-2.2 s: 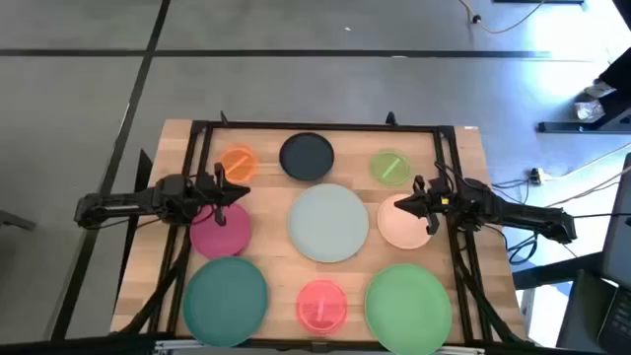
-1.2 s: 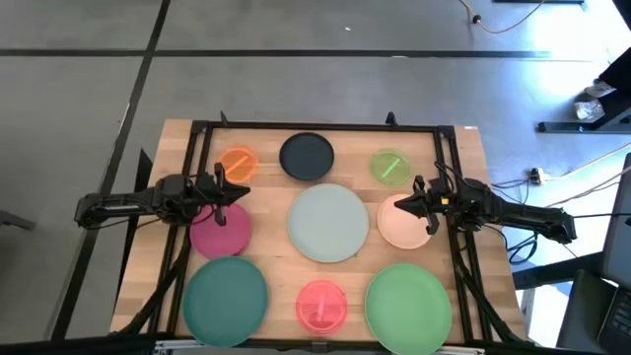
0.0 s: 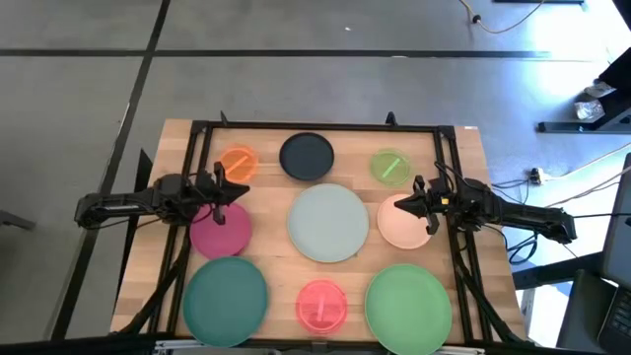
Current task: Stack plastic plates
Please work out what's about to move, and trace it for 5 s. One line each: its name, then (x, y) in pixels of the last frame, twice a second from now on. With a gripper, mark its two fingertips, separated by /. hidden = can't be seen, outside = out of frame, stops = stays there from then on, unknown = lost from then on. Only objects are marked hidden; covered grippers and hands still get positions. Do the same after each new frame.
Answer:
robot's left gripper: (249, 188)/(249, 189) (243, 183)/(243, 183) (253, 193)/(253, 193) (264, 197)/(264, 198) (268, 205)/(267, 210) (274, 235)/(273, 244) (264, 254)/(262, 263) (256, 259)/(254, 267) (253, 261)/(251, 269) (253, 260)/(251, 267) (251, 266)/(250, 267)
robot's right gripper: (395, 205)/(395, 205) (395, 195)/(395, 194) (396, 185)/(396, 185) (394, 178)/(394, 178) (390, 176)/(390, 176) stops

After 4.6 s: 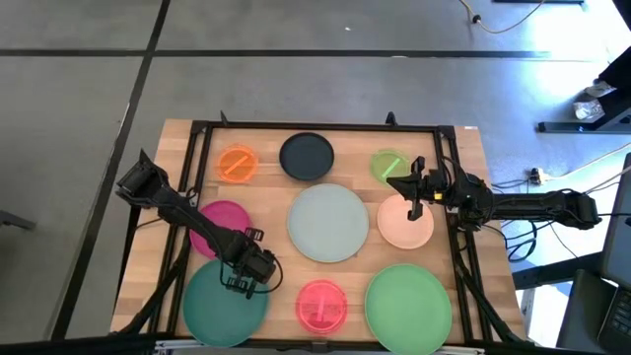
large teal plate: (226, 301) (238, 306) (254, 304) (284, 270) (314, 229) (325, 220) stops
robot's left gripper: (253, 261)/(251, 266) (250, 267)/(250, 267) (254, 260)/(254, 260) (273, 224)/(273, 224) (291, 189)/(291, 189) (302, 186)/(303, 187) (306, 189)/(307, 189) (309, 186)/(312, 191) (313, 217)/(313, 223) (303, 231)/(303, 238) (303, 233)/(303, 240)
robot's right gripper: (387, 180)/(387, 180) (387, 177)/(387, 177) (387, 177)/(387, 177) (387, 177)/(387, 177) (387, 176)/(387, 176) (388, 174)/(388, 174) (388, 174)/(388, 174) (387, 177)/(387, 177) (376, 196)/(376, 196) (365, 234)/(365, 234) (381, 259)/(382, 253)

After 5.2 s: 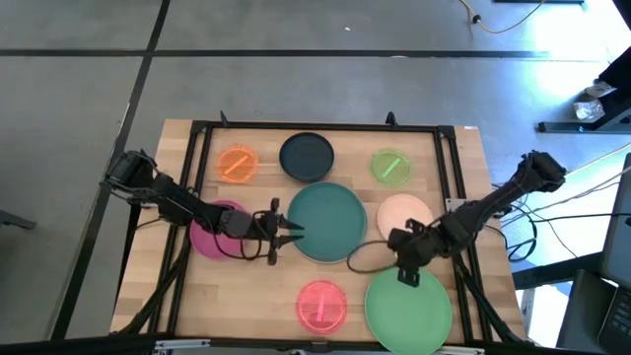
large light green plate: (408, 310) (408, 310) (408, 310) (406, 310) (401, 310) (379, 291) (355, 254) (335, 228) (326, 222) (327, 225) (327, 228)
robot's left gripper: (304, 230)/(304, 236) (305, 228)/(304, 235) (305, 228)/(305, 235) (305, 228)/(305, 235) (305, 228)/(305, 235) (305, 228)/(305, 235) (305, 228)/(305, 235) (303, 244)/(302, 251) (302, 250)/(300, 257) (302, 250)/(300, 257) (299, 257)/(298, 264)
robot's right gripper: (395, 266)/(397, 255) (406, 270)/(408, 259) (408, 275)/(410, 264) (407, 271)/(407, 270) (404, 269)/(404, 269) (387, 250)/(387, 250) (362, 212)/(362, 212) (353, 185)/(353, 185) (340, 190)/(340, 190) (343, 193)/(343, 193) (339, 196)/(341, 187)

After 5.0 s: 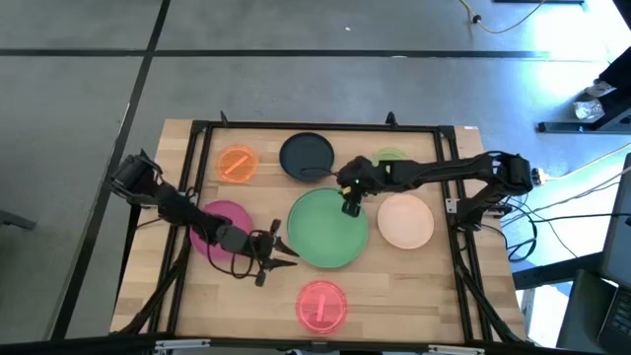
magenta plate: (220, 230) (220, 230) (220, 230) (220, 230) (220, 230) (220, 230) (232, 219) (230, 218) (231, 216) (249, 212) (299, 222)
robot's left gripper: (299, 257)/(298, 264) (300, 244)/(300, 250) (287, 224)/(289, 231) (253, 236)/(256, 241) (245, 242)/(248, 247) (245, 240)/(248, 245) (243, 244)/(243, 244) (241, 240)/(242, 242) (242, 241)/(242, 242) (251, 240)/(251, 240) (293, 253)/(293, 254)
robot's right gripper: (339, 196)/(341, 187) (339, 241)/(337, 231) (340, 246)/(337, 235) (340, 241)/(338, 230) (341, 240)/(339, 229) (341, 240)/(339, 229) (336, 233)/(335, 222) stops

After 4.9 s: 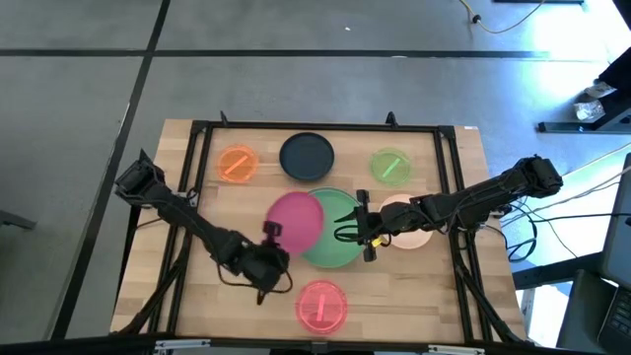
magenta plate: (295, 222) (313, 224) (322, 227) stops
pale pink plate: (405, 221) (405, 221) (405, 221) (405, 221) (405, 221) (400, 218) (395, 214) (393, 213) (390, 213) (400, 215) (399, 211)
robot's left gripper: (285, 252)/(285, 252) (309, 252)/(309, 252) (310, 249)/(309, 254) (307, 256)/(305, 262) (302, 252)/(301, 259) stops
robot's right gripper: (336, 233)/(335, 222) (336, 233)/(335, 222) (336, 233)/(335, 222) (360, 236)/(360, 226) (390, 247)/(392, 238) (389, 246)/(391, 237) (390, 240)/(390, 239) (390, 238)/(390, 238) (389, 237)/(389, 237) (396, 244)/(397, 239) (397, 236)/(397, 235)

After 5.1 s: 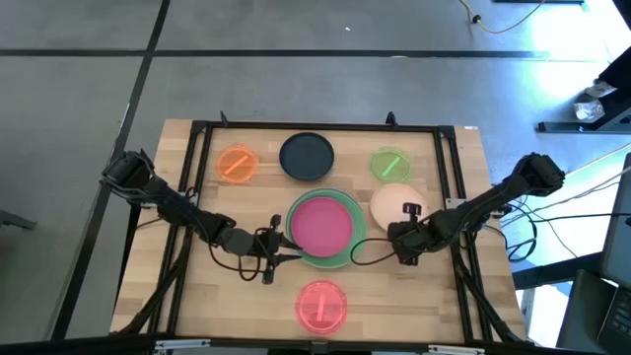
pale pink plate: (398, 210) (352, 209) (323, 227) (327, 225) stops
small black plate: (307, 157) (307, 157) (307, 157) (307, 157) (307, 157) (307, 157) (307, 157) (308, 155) (305, 155) (309, 158) (318, 179)
robot's left gripper: (303, 250)/(302, 256) (303, 249)/(302, 255) (303, 249)/(302, 255) (303, 250)/(303, 256) (309, 236)/(309, 242) (293, 182)/(293, 188) (290, 172)/(289, 177) (291, 172)/(290, 177) (292, 175)/(292, 177) (299, 179)/(299, 180) (306, 210)/(306, 211)
robot's right gripper: (396, 234)/(396, 234) (361, 237)/(361, 236) (336, 254)/(336, 254) (338, 253)/(338, 252) (339, 255)/(337, 244) (343, 258)/(340, 246) (342, 256)/(339, 245) (342, 256)/(339, 245) (341, 253)/(339, 242) (345, 248)/(344, 237) (372, 200)/(376, 189)

